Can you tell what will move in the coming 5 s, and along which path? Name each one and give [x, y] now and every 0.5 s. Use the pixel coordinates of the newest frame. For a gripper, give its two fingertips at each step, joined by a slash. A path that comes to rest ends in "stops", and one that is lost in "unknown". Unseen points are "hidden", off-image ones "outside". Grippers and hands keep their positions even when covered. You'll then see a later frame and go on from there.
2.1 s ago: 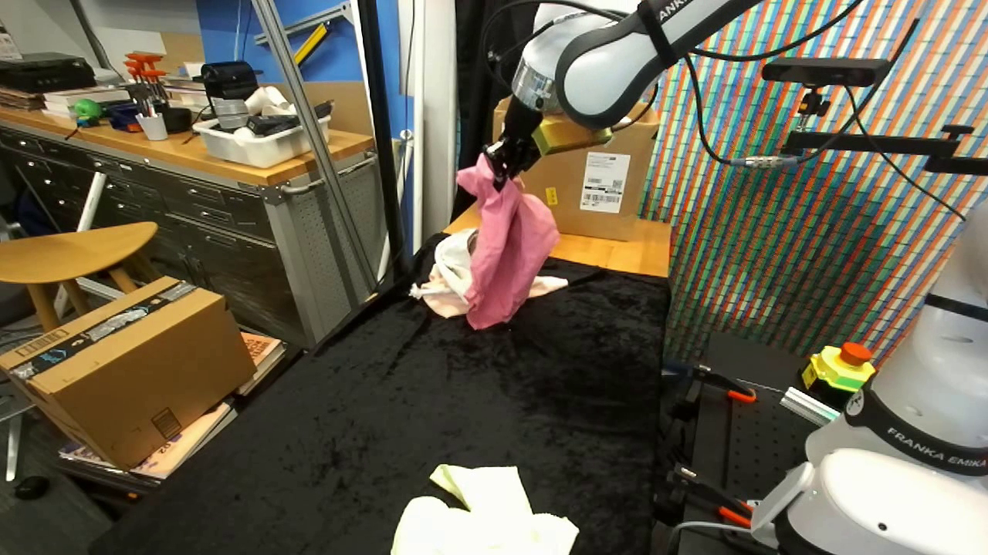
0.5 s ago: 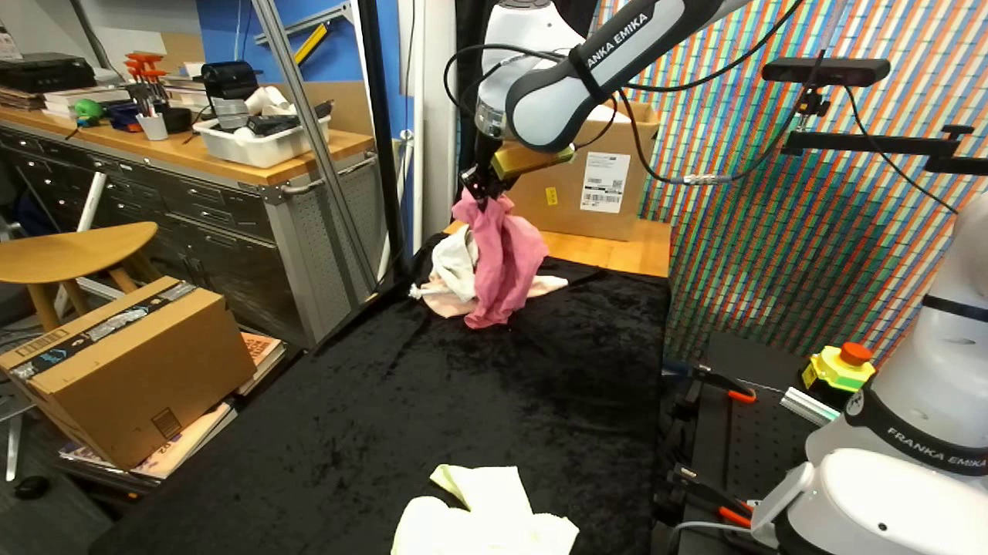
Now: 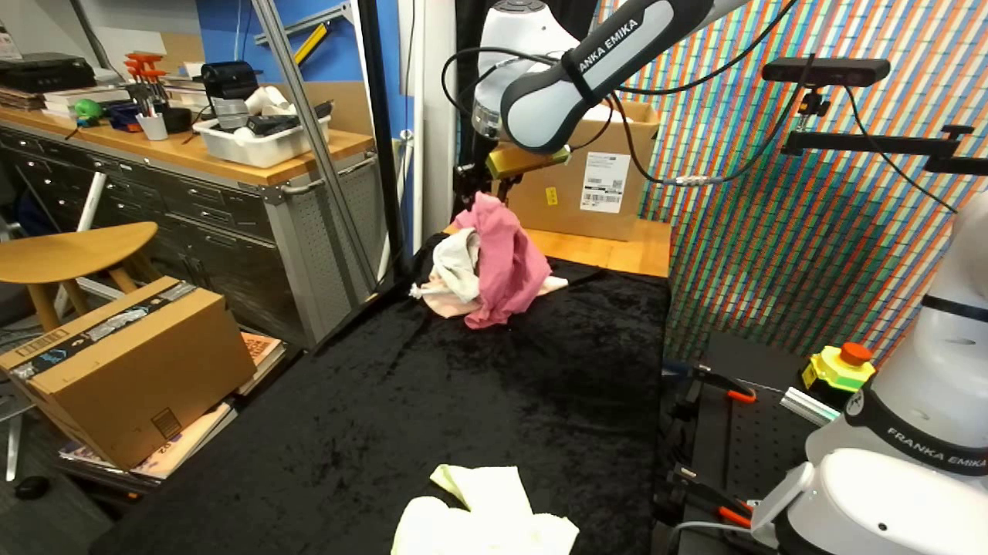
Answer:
pale yellow-green cloth: [482, 526] [482, 526] [482, 526] [482, 526] [482, 526] [482, 526] [482, 526] [481, 526] [480, 527] [479, 528] [468, 492]
gripper: [500, 198]/[469, 208] [500, 191]/[463, 205] [501, 220]/[471, 242] [504, 288]/[488, 322] [503, 367]/[488, 408] [506, 432]/[490, 483] [514, 495]/outside [512, 513]/outside [507, 531]/outside outside [491, 525]/[491, 528]

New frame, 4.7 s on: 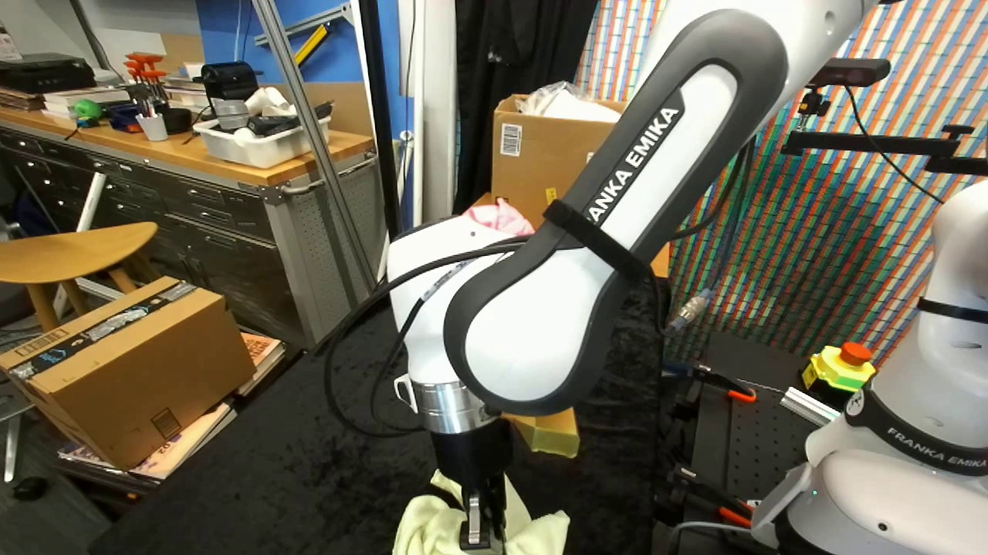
pale yellow-green cloth: [479, 529] [459, 461] [440, 393] [445, 299] [462, 245] [465, 239] [459, 257] [455, 263] [451, 268] stops
gripper: outside [479, 473]/[479, 478] [455, 348]/[454, 351] [452, 241]/[451, 243] [477, 188]/[475, 189] [485, 176]/[482, 177] [495, 171]/[478, 175] [514, 164]/[477, 172] [539, 192]/[506, 206] [630, 158]/[619, 168] [689, 115]/[695, 117]

